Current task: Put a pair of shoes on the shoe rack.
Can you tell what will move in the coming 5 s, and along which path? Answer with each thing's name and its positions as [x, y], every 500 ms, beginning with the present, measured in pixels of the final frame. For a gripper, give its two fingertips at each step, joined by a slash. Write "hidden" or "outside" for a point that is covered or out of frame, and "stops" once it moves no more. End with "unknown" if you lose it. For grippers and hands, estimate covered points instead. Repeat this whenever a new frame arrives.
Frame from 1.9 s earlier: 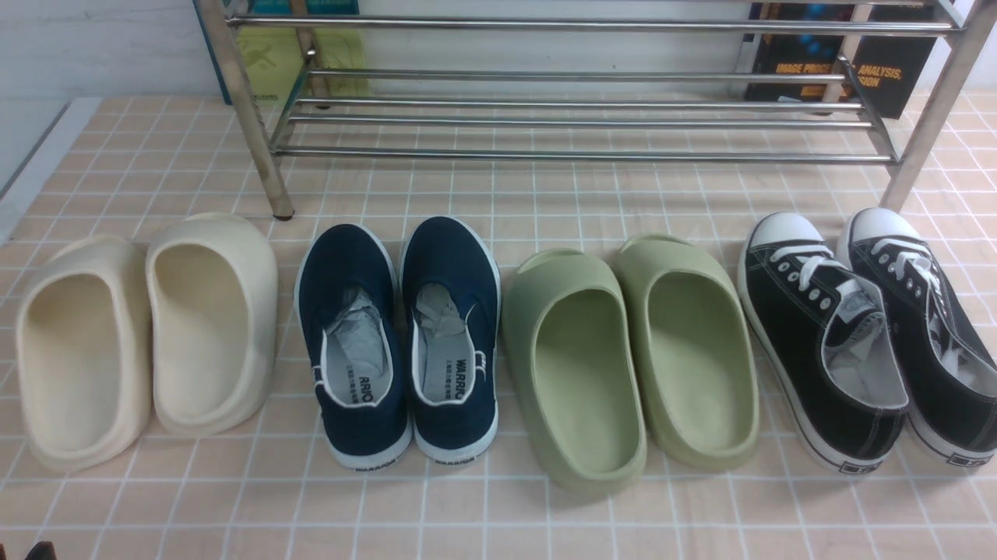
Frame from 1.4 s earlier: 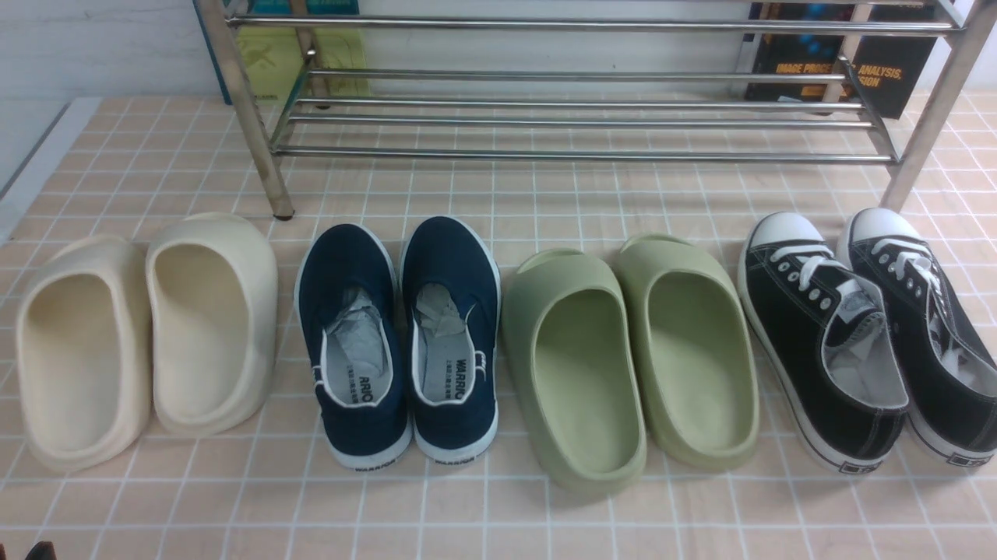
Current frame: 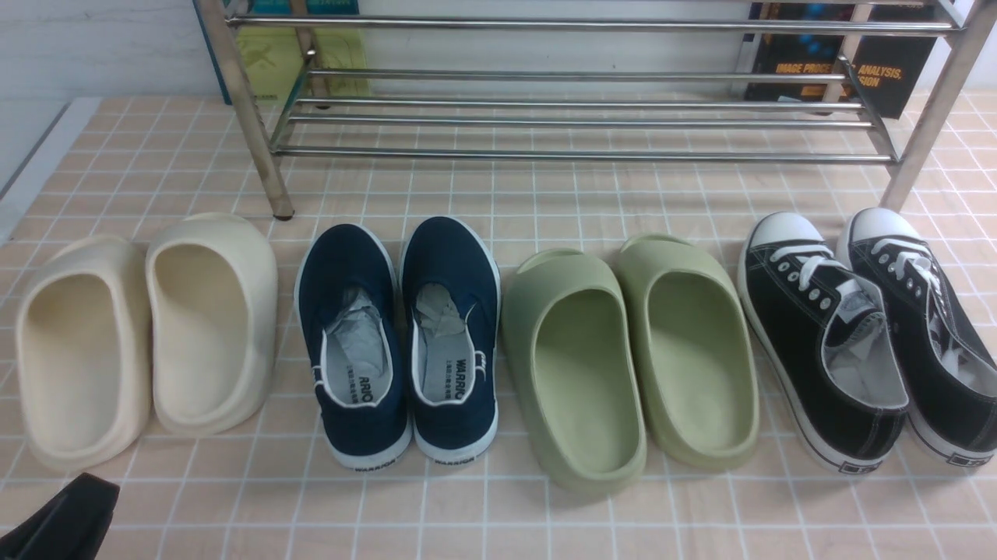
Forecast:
navy slip-on shoe: [354, 345] [354, 345] [354, 345] [354, 345] [352, 348] [335, 316] [344, 255] [362, 189] [380, 122] [384, 109] [384, 110]
robot's left gripper: [66, 510]/[69, 488] outside/[3, 431] outside [252, 357]/[293, 365] [320, 391]/[381, 390] [336, 366]/[342, 366] [342, 209]/[348, 210] [361, 127]/[366, 127] [382, 110]/[390, 109] [328, 75]/[370, 75] [361, 204]/[361, 204]

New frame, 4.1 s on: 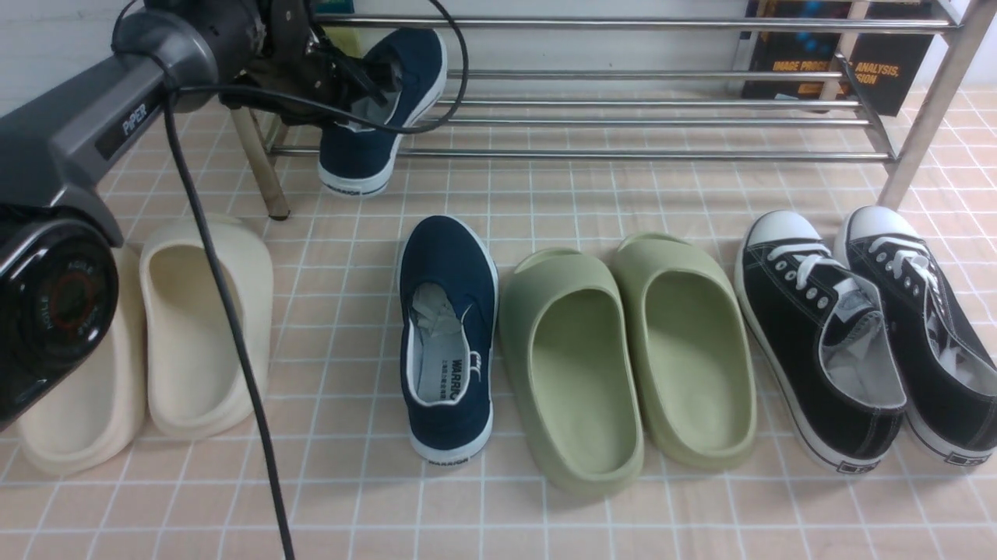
navy slip-on shoe: [450, 338] [450, 338] [450, 338] [450, 338] [450, 338] [450, 338] [450, 338] [450, 338] [450, 338] [456, 269] [462, 201]
robot's left gripper: [381, 104]/[395, 102] [299, 51]/[337, 54] [370, 197]/[371, 197] [394, 161]/[394, 161] outside outside [289, 354]/[295, 355] [407, 377]/[467, 381] [447, 393]/[477, 395] [440, 282]/[444, 283] [461, 193]/[465, 193]

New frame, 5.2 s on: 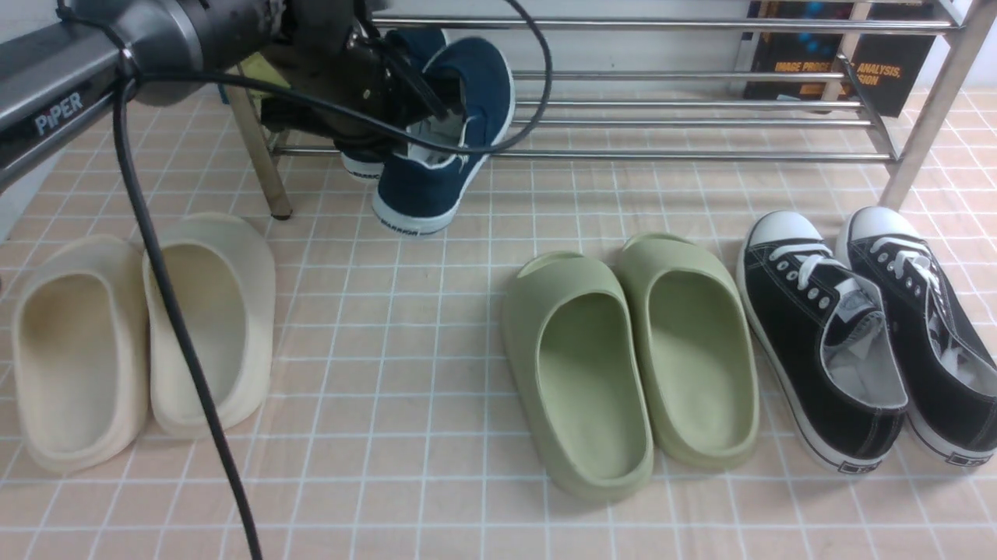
navy slip-on shoe: [447, 135] [481, 98] [478, 109] [476, 115] [482, 111] [488, 107] stops
robot's left gripper: [450, 140]/[454, 140] [488, 117]/[492, 116] [485, 83]/[517, 77] [416, 68]/[434, 69] [479, 178]/[480, 178] [488, 133]/[489, 133] outside outside outside outside outside

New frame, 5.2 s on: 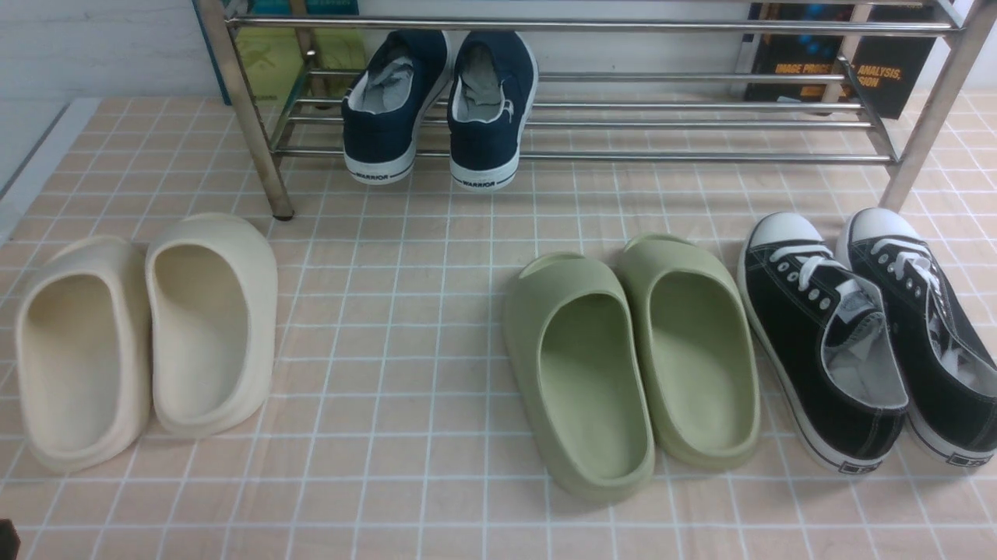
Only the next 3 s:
robot's left gripper: outside [24, 555]/[28, 555] [17, 557]/[24, 556] stops

